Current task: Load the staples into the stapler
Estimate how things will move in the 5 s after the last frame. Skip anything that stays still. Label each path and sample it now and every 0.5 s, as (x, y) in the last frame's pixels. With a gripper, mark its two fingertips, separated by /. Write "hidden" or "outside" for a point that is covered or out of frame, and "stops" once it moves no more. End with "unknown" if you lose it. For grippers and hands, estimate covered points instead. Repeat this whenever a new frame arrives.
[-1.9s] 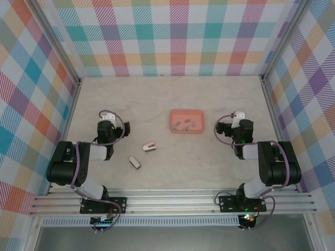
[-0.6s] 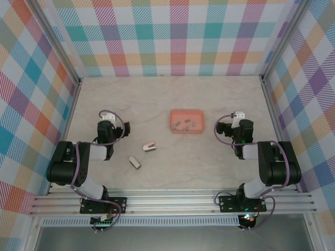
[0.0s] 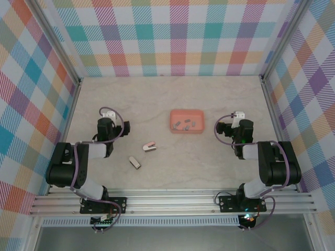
pink and white stapler: (150, 147) (150, 147) (150, 147) (150, 147) (150, 146) (151, 143) (157, 135) (162, 128) (164, 128) stops
robot's left gripper: (108, 123)/(125, 122) (124, 102)/(139, 112) (142, 137)/(145, 150) (144, 142)/(145, 154) (147, 143)/(148, 152) (148, 145)/(149, 149) (155, 133)/(157, 138) (161, 125)/(163, 130) (162, 124)/(165, 129) stops
robot's right gripper: (220, 122)/(237, 121) (217, 109)/(233, 107) (206, 123)/(217, 121) (205, 124)/(217, 123) (206, 125)/(217, 124) (206, 127)/(217, 126) (199, 129)/(210, 130) (182, 136)/(192, 133) (171, 136)/(179, 133) (163, 127)/(169, 125) (164, 127)/(167, 125)

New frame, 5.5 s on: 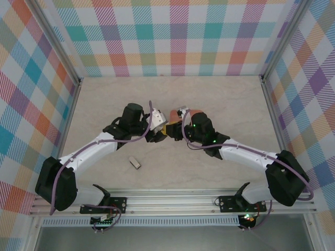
pink and white stapler: (166, 129) (171, 137) (172, 143) (170, 145) stops
robot's left gripper: (162, 122)/(167, 133) (164, 125)/(167, 138) (166, 136)/(164, 147) (167, 140)/(165, 150) (167, 142)/(165, 148) (166, 144)/(165, 145) (163, 139)/(163, 142) stops
robot's right gripper: (164, 127)/(167, 125) (174, 133)/(175, 131) (176, 147)/(176, 144) (172, 147)/(172, 144) (172, 148)/(172, 145) (171, 150)/(172, 138) (170, 142)/(176, 138) (168, 143)/(174, 141) (169, 142)/(175, 141) (172, 145)/(178, 145) (172, 147)/(179, 147)

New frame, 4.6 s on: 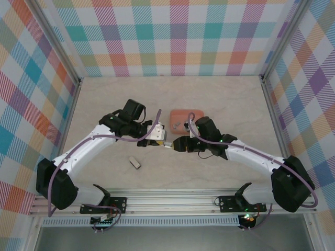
pink and white stapler: (167, 144) (167, 144) (167, 144) (167, 144) (168, 144) (168, 143) (171, 142) (183, 140) (193, 148) stops
robot's left gripper: (163, 139)/(162, 142) (165, 139)/(164, 142) (165, 139)/(164, 141) (165, 139)/(165, 142) (166, 138)/(165, 141) (166, 139)/(166, 141) (167, 135)/(166, 142) (162, 122)/(167, 134) (139, 128)/(153, 131) (132, 144)/(147, 140) (129, 155)/(144, 149)
robot's right gripper: (173, 146)/(179, 146) (172, 147)/(179, 147) (177, 145)/(184, 141) (175, 147)/(181, 136) (165, 150)/(168, 138) (162, 146)/(164, 136) (164, 143)/(165, 139) (183, 142)/(186, 140) (194, 145)/(197, 145) (190, 147)/(194, 147) (188, 147)/(194, 147)

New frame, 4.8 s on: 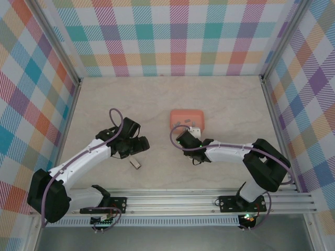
beige and grey stapler: (135, 163) (135, 163) (135, 163) (135, 162) (135, 162) (141, 158) (156, 147) (168, 140) (170, 143) (170, 145) (170, 146)
robot's left gripper: (130, 152)/(145, 147) (127, 161)/(140, 153) (125, 167)/(138, 161) (130, 165)/(139, 161) (132, 165)/(138, 162) (133, 161)/(136, 160) (148, 142)/(151, 142) (165, 138)/(167, 140) (167, 141)/(167, 144) (167, 144)/(166, 147) (167, 144)/(166, 147)
robot's right gripper: (188, 146)/(193, 146) (187, 145)/(196, 145) (188, 140)/(198, 140) (187, 140)/(196, 140) (188, 141)/(197, 140) (189, 140)/(198, 139) (182, 140)/(191, 136) (180, 142)/(187, 133) (179, 152)/(182, 140) (175, 152)/(176, 142) (173, 149)/(173, 143)

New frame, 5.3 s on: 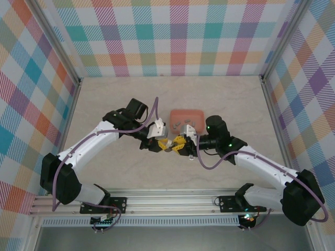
beige and grey stapler: (170, 146) (168, 147) (168, 147) (169, 148) (169, 148) (169, 149) (168, 149) (169, 149) (171, 147) (193, 141) hidden
robot's left gripper: (167, 143)/(166, 149) (168, 142)/(167, 150) (168, 144)/(167, 147) (168, 144)/(167, 146) (168, 143)/(168, 145) (168, 144)/(167, 146) (168, 144)/(167, 146) (168, 144)/(167, 146) (167, 136)/(167, 144) (153, 126)/(161, 135) (139, 127)/(154, 130)
robot's right gripper: (173, 149)/(173, 144) (171, 151)/(171, 147) (171, 150)/(171, 146) (175, 152)/(175, 147) (176, 156)/(177, 150) (176, 157)/(179, 148) (172, 154)/(174, 142) (165, 156)/(166, 146) (168, 149)/(169, 146) (189, 139)/(192, 137) (203, 143)/(207, 142)

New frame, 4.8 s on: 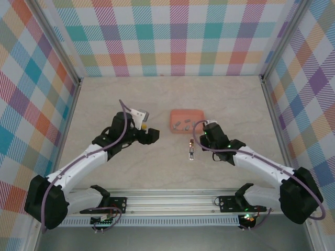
robot's left gripper: (146, 127)/(158, 132) (133, 125)/(150, 126) (129, 124)/(147, 124) (132, 120)/(150, 123) (139, 119)/(155, 126) (135, 120)/(152, 127) (133, 119)/(151, 126) (135, 120)/(152, 127) stops
robot's right gripper: (203, 139)/(206, 138) (203, 145)/(207, 145) (203, 146)/(207, 146) (202, 148)/(206, 148) (201, 148)/(208, 148) (191, 122)/(200, 121) (188, 120)/(195, 120) (190, 120)/(195, 121) (190, 122)/(195, 123) stops

